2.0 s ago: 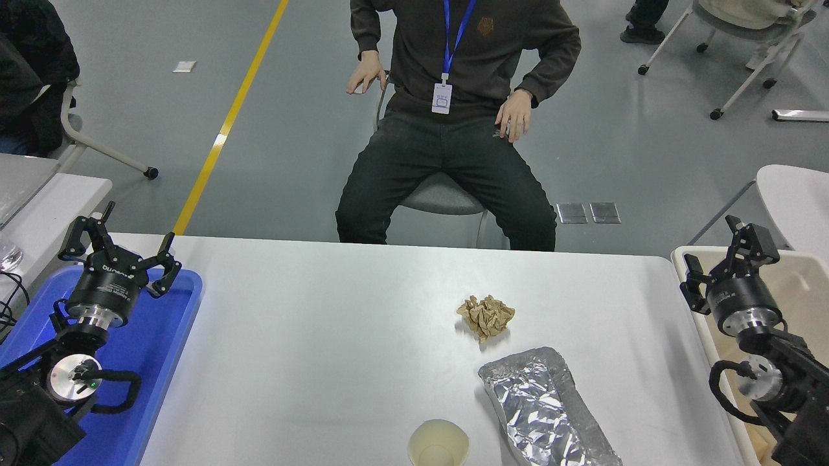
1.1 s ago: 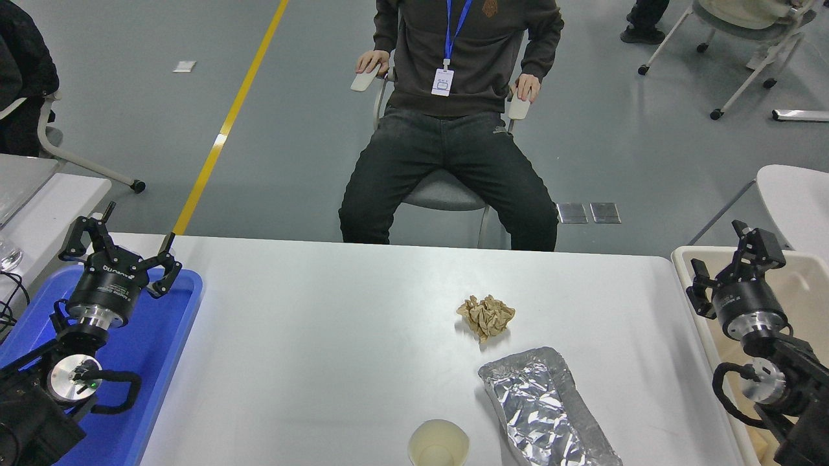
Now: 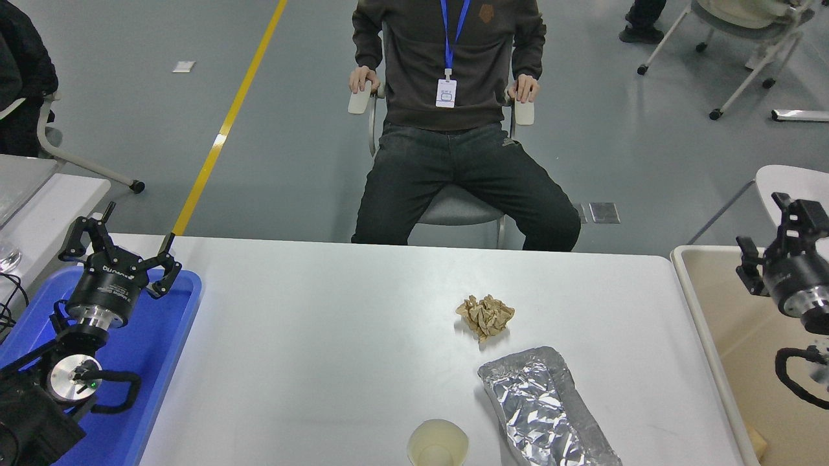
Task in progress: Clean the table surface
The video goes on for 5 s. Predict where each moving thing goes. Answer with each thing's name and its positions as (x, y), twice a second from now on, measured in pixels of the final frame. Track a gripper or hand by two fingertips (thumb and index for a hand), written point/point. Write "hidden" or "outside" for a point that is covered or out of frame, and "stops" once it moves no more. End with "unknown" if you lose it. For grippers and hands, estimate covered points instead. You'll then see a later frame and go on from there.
white paper cup: (439, 458) (439, 458) (439, 458) (439, 458) (439, 458) (439, 458) (439, 458) (439, 458) (439, 458) (454, 448) (453, 434)
left hand: (377, 91)/(363, 91) (369, 94)/(355, 94) (354, 103)/(340, 103) (345, 107)/(329, 109) (347, 106)/(332, 107) (354, 104)/(339, 104) (359, 100)/(344, 100) (359, 100)/(345, 100) (359, 100)/(345, 100) (351, 98)/(336, 98) (328, 94)/(312, 94)
right hand: (509, 97)/(521, 101) (504, 100)/(514, 104) (490, 105)/(502, 109) (482, 109)/(494, 113) (484, 108)/(496, 112) (490, 105)/(501, 109) (493, 104)/(505, 107) (494, 104)/(505, 107) (494, 104)/(505, 107) (485, 105)/(497, 109) (460, 109)/(468, 113)
robot's right gripper: (780, 192)/(745, 232) (725, 111)/(716, 159) (591, 136)/(620, 154) (471, 244)/(507, 224) (464, 335)/(492, 296) (445, 410)/(468, 363) (429, 434)/(452, 386) (433, 444)/(455, 402) (443, 450)/(462, 411) (458, 436)/(461, 428) (461, 424)/(461, 424)

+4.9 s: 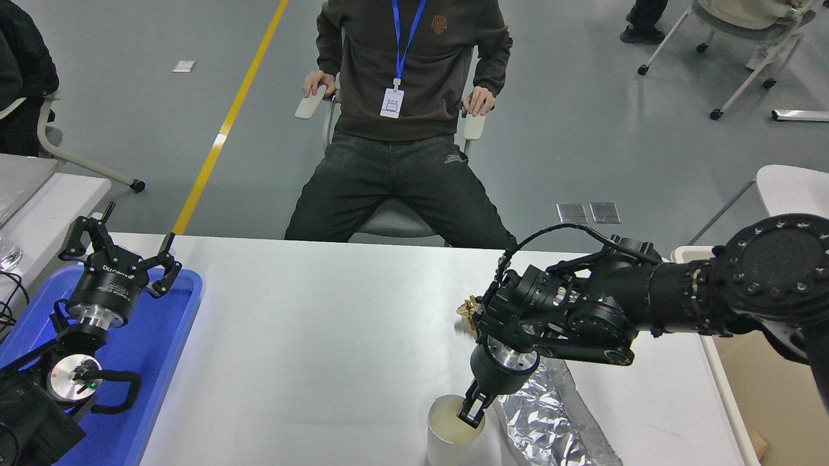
white paper cup: (455, 435) (446, 431) (371, 373) (334, 277) (399, 152) (538, 94) (728, 136) hidden hidden (810, 352) (804, 357)
left hand: (332, 95)/(316, 95) (309, 88)/(289, 88) (298, 101)/(272, 105) (286, 121)/(270, 129) (274, 93)/(262, 99) (273, 122)/(260, 128) (268, 118)/(258, 115) (268, 100)/(259, 98) (266, 107)/(258, 104) stops
right hand: (465, 109)/(473, 113) (436, 113)/(442, 116) (419, 130)/(428, 136) (403, 148)/(411, 156) (395, 103)/(403, 111) (390, 139)/(395, 148) (390, 140)/(395, 149) (390, 128)/(396, 136) (390, 104)/(396, 112) (385, 101)/(391, 110) (380, 110)/(386, 119)
robot's right gripper: (462, 425)/(462, 425) (453, 421)/(453, 421) (380, 377)/(380, 377) (344, 277)/(344, 277) (405, 156)/(405, 156) (568, 107)/(568, 107) (745, 157)/(745, 157) outside outside outside (805, 378)/(805, 378)

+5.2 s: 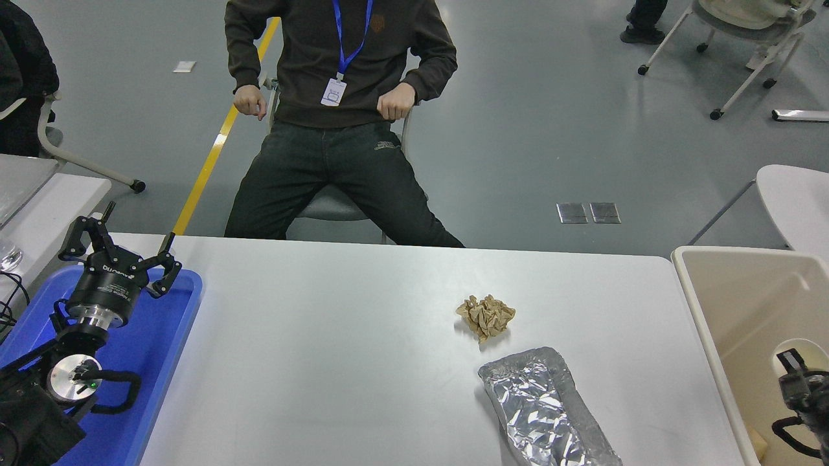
left hand: (263, 118)/(255, 114) (260, 111)/(251, 108) (257, 113)/(248, 112) (258, 118)/(249, 118) (268, 122)/(259, 123) (277, 124)/(270, 126) stops
right hand: (378, 110)/(385, 119) (379, 125)/(385, 134) (379, 124)/(386, 133) (382, 123)/(388, 132) (387, 58)/(398, 74) (407, 92)/(423, 105) (404, 95)/(412, 111) (389, 56)/(396, 71) (377, 4)/(385, 16) (376, 24)/(383, 35) (381, 14)/(388, 27)
robot's right gripper: (804, 379)/(804, 379) (801, 362)/(818, 385) (806, 339)/outside (813, 265)/outside outside outside (806, 0)/(758, 65) (742, 47)/(693, 100) (732, 116)/(679, 155) (733, 157)/(680, 192) (734, 163)/(682, 197)

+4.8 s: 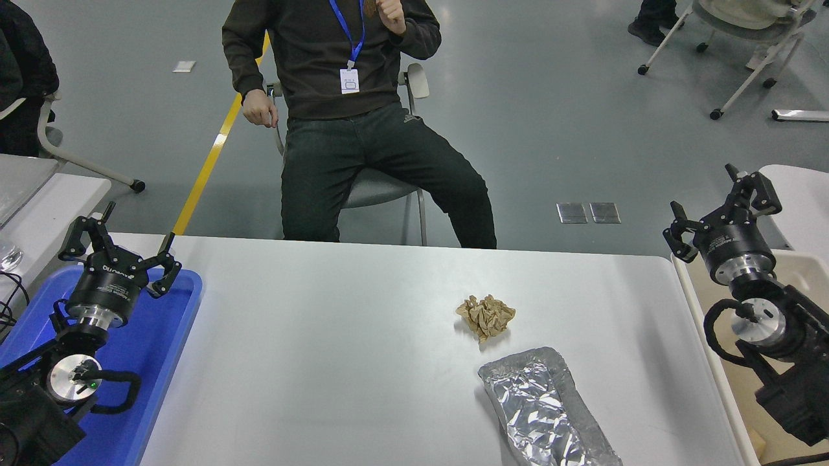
left hand: (277, 124)/(269, 126) (278, 122)/(271, 124) (290, 96)/(280, 100) (291, 31)/(283, 37) (294, 4)/(287, 12) (295, 6)/(287, 15) (298, 4)/(290, 14) (296, 6)/(288, 16) (298, 5)/(289, 14) (298, 77)/(289, 83) (291, 129)/(283, 134)
right hand: (377, 4)/(385, 16) (387, 28)/(394, 42) (390, 93)/(395, 101) (389, 103)/(394, 110) (387, 106)/(392, 114) (388, 106)/(393, 114) (388, 106)/(394, 114) (387, 106)/(392, 114) (387, 106)/(392, 114) (387, 108)/(392, 115) (380, 114)/(386, 121)
robot's right gripper: (733, 164)/(681, 197) (741, 150)/(690, 187) (710, 127)/(688, 176) (681, 122)/(693, 165) (629, 186)/(670, 198) (577, 312)/(615, 300) (556, 385)/(590, 366) (561, 421)/(590, 404) (566, 426)/(595, 410) (565, 422)/(573, 418) (572, 424)/(572, 424)

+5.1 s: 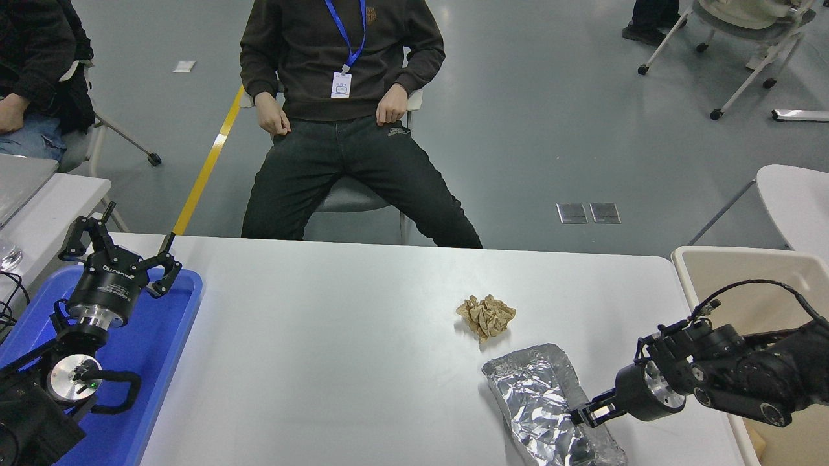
silver foil tray: (551, 412) (554, 392) (544, 352) (516, 278) (525, 203) (616, 130) (752, 103) (810, 154) (826, 195) (823, 278) (805, 338)
left hand: (289, 128)/(281, 133) (289, 128)/(281, 135) (290, 129)/(282, 136) (298, 123)/(291, 132) (302, 116)/(295, 126) (302, 116)/(295, 126) (299, 116)/(293, 126) (292, 119)/(285, 127) (246, 111)/(235, 120) (225, 96)/(214, 109) (239, 92)/(226, 114)
right hand: (377, 116)/(383, 123) (376, 116)/(382, 123) (376, 113)/(382, 119) (379, 98)/(384, 107) (376, 82)/(381, 91) (374, 80)/(381, 89) (376, 80)/(381, 89) (369, 85)/(376, 93) (361, 90)/(368, 99) (351, 62)/(362, 69) (354, 18)/(365, 25)
second person's hand: (0, 114)/(0, 129) (3, 110)/(6, 126) (11, 108)/(17, 124) stops
robot's right gripper: (571, 423)/(571, 423) (573, 404)/(573, 404) (563, 365)/(563, 365) (534, 287)/(534, 287) (536, 233)/(536, 233) (616, 165)/(616, 165) (755, 140)/(755, 140) outside outside outside outside

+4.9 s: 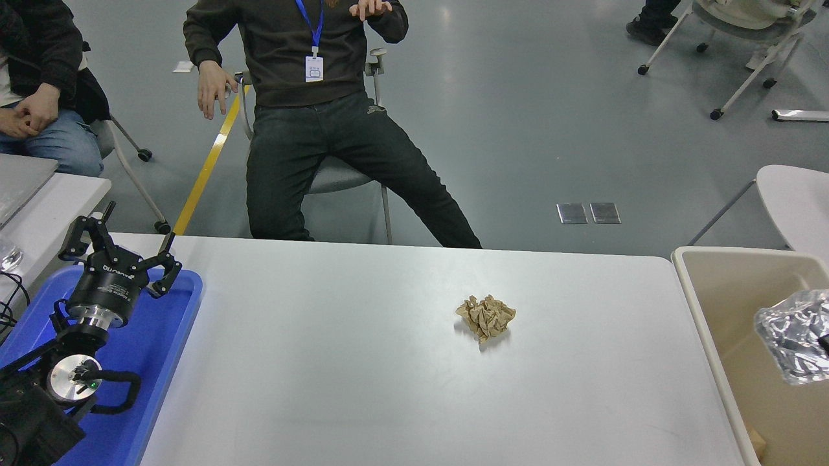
silver foil tray: (810, 334) (788, 353) (780, 358) hidden hidden hidden hidden hidden hidden hidden hidden
left hand: (237, 91)/(224, 113) (246, 97)/(236, 119) (241, 101)/(232, 122) (234, 99)/(226, 119) (234, 99)/(226, 118) (238, 101)/(230, 119) (257, 105)/(250, 124) (275, 108)/(269, 127) (285, 111)/(280, 130) (280, 116)/(274, 135) (275, 122)/(267, 140)
right hand: (351, 10)/(361, 18) (364, 47)/(378, 54) (353, 7)/(362, 20) (354, 61)/(361, 76) (355, 35)/(360, 49) (356, 89)/(363, 94) (374, 87)/(380, 94) (392, 84)/(397, 93) (402, 86)/(407, 95) (401, 98)/(407, 107) (398, 111)/(403, 120)
robot's right gripper: outside (803, 387)/(803, 387) (796, 374)/(817, 399) (797, 347)/outside outside outside/(807, 145) outside/(757, 47) (770, 95)/(703, 127) (720, 185)/(667, 213) (713, 209)/(665, 239) (700, 208)/(656, 240)

